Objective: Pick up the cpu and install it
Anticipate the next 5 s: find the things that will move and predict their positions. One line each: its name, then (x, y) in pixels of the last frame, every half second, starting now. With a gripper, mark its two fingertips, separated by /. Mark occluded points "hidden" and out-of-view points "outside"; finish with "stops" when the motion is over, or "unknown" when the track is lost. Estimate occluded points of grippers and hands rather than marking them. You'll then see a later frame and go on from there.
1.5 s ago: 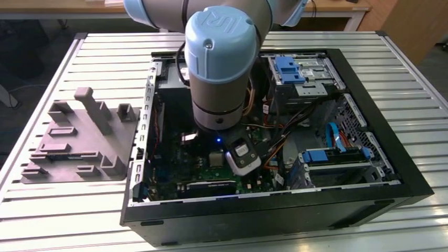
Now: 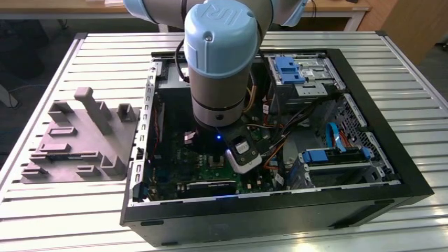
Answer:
gripper: (220, 161)/(220, 161) (220, 161)/(220, 161) (220, 161)/(220, 161) (220, 158)/(220, 158) (220, 152)/(220, 152) (220, 146)/(220, 146) (220, 140)/(219, 140) stops

